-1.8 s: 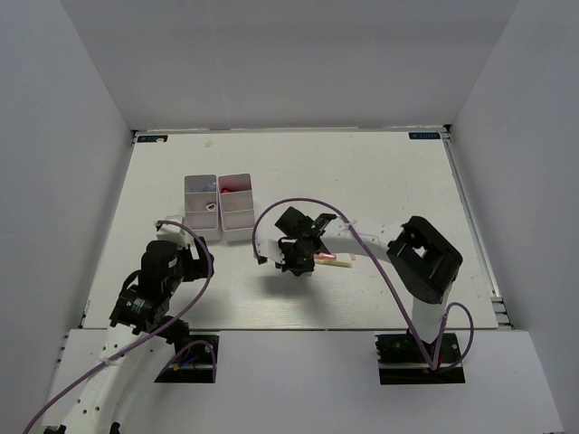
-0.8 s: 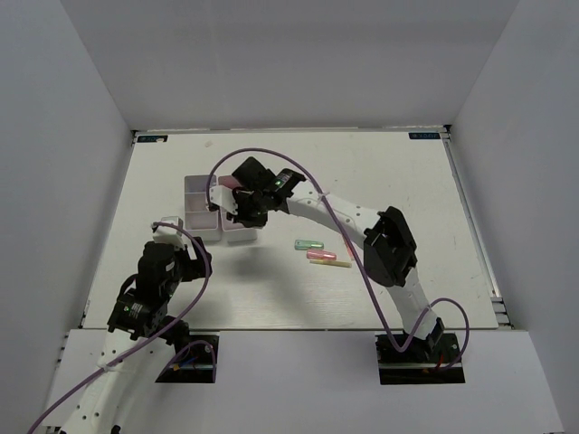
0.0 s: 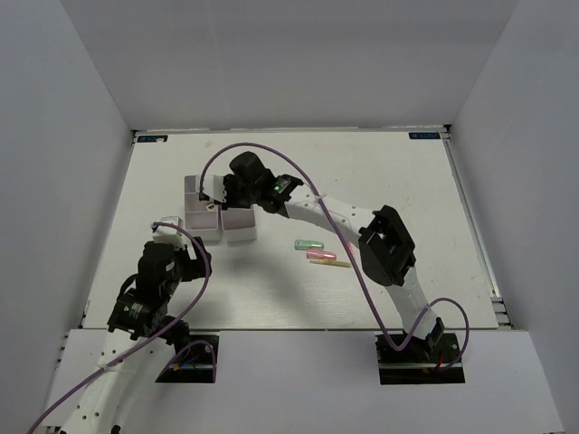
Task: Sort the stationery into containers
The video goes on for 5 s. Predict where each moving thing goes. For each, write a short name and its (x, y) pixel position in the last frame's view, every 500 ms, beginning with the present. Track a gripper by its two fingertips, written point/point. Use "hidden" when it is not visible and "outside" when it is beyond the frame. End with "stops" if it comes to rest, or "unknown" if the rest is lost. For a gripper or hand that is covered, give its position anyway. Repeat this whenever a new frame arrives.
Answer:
robot's left gripper: (180, 257)/(208, 254) (179, 257)/(208, 254) (197, 255)/(197, 255) (252, 263)/(269, 272) (292, 227)/(311, 238) (293, 244)/(295, 256) (299, 236)/(302, 251) (306, 240)/(307, 247) (287, 238)/(290, 245) (231, 211)/(236, 217) (206, 215)/(212, 221)
robot's right gripper: (227, 197)/(227, 194) (231, 204)/(231, 193) (236, 203)/(238, 194) (316, 206)/(335, 190) (356, 227)/(379, 217) (362, 224)/(385, 217) (369, 219)/(392, 213) (370, 218)/(394, 212) (378, 218)/(383, 217) (373, 220)/(384, 218) (370, 222)/(382, 219)

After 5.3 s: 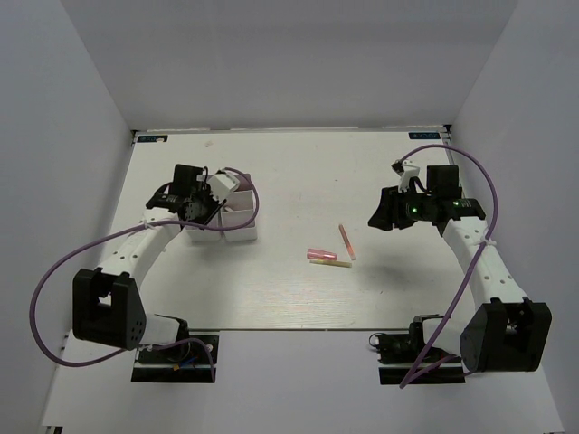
robot's left gripper: (203, 213)/(209, 219) (194, 212)/(201, 217) (195, 218)/(202, 223) (192, 216)/(204, 224) (205, 216)/(205, 216) (304, 247)/(312, 262) (310, 238)/(313, 251) (310, 242)/(313, 254) (312, 247)/(315, 259) (317, 247)/(320, 258) (319, 248)/(321, 255)
robot's right gripper: (369, 222)/(381, 219) (368, 223)/(380, 219) (367, 223)/(380, 220) (367, 224)/(379, 220) (368, 223)/(377, 221) (370, 232)/(370, 232) stops

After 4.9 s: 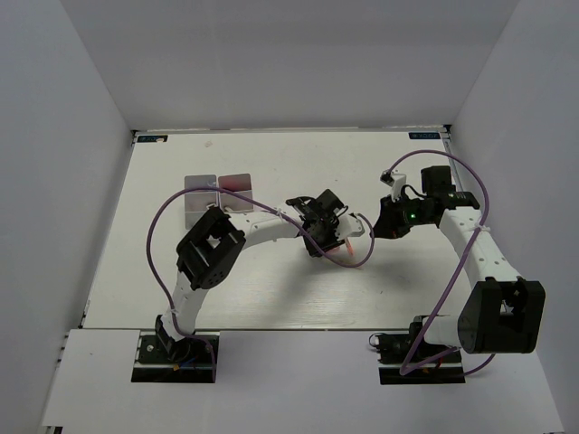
short pink highlighter: (326, 250) (302, 247) hidden hidden hidden hidden hidden (204, 224) hidden hidden hidden
robot's left gripper: (319, 248)/(321, 255) (293, 246)/(296, 253) (236, 219)/(242, 226) (201, 221)/(207, 227) (195, 210)/(201, 216) (196, 215)/(202, 221) (196, 216)/(202, 222) (191, 212)/(202, 221) (202, 208)/(220, 214) (197, 258)/(224, 263) (196, 259)/(224, 263)
robot's right gripper: (371, 234)/(372, 233) (366, 235)/(375, 230) (368, 234)/(371, 232) (367, 235)/(370, 232) (367, 235)/(371, 233) (366, 236)/(370, 233) (365, 236)/(370, 233) (365, 237)/(370, 233) (357, 233)/(364, 231) (340, 223)/(348, 217) (340, 236)/(348, 230)

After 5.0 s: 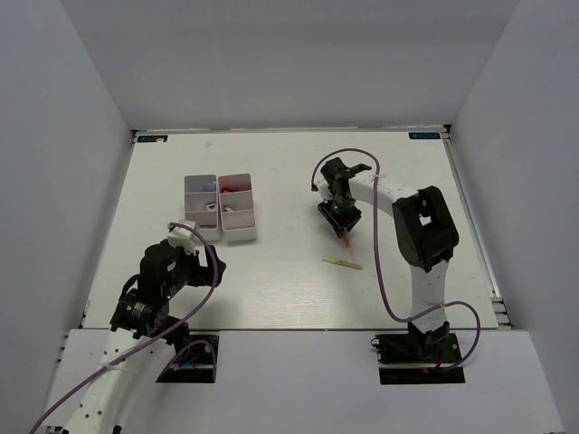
thin orange pen: (346, 241) (348, 241) (306, 214) (254, 217) (235, 212) (234, 219) (238, 226) stops
robot's left gripper: (196, 259)/(224, 263) (196, 258)/(223, 263) (193, 256)/(221, 261) (187, 253)/(216, 256) (186, 253)/(215, 256) (186, 253)/(215, 256) (192, 253)/(209, 255) (187, 253)/(216, 256) stops
robot's right gripper: (340, 236)/(348, 231) (343, 236)/(343, 236) (299, 210)/(299, 210) (244, 213)/(244, 213) (223, 206)/(223, 206) (226, 211)/(226, 207) (237, 204)/(237, 204) (319, 239)/(325, 229) (337, 259)/(346, 248) (342, 271)/(351, 259) (334, 260)/(339, 249)

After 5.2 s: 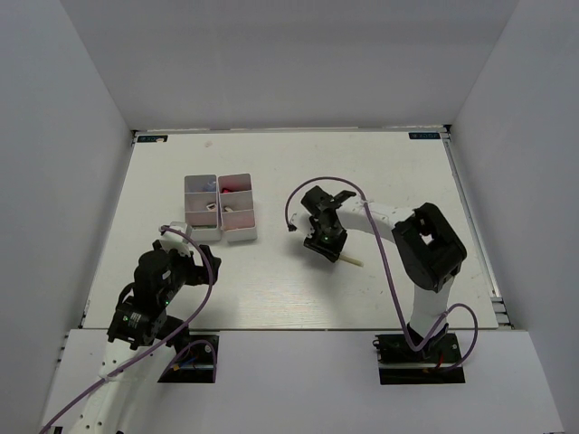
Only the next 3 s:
thin yellow pen: (343, 258) (330, 247) (301, 215) (257, 213) (232, 215) (235, 220) (238, 225)
robot's left gripper: (190, 255)/(219, 258) (190, 255)/(219, 258) (190, 254)/(218, 258) (188, 253)/(217, 257) (187, 253)/(216, 257) (187, 253)/(216, 257) (200, 254)/(200, 254)
robot's right gripper: (332, 260)/(336, 252) (333, 258)/(333, 258) (293, 215)/(293, 215) (243, 220)/(243, 220) (217, 210)/(217, 210) (226, 213)/(226, 207) (239, 200)/(240, 197)

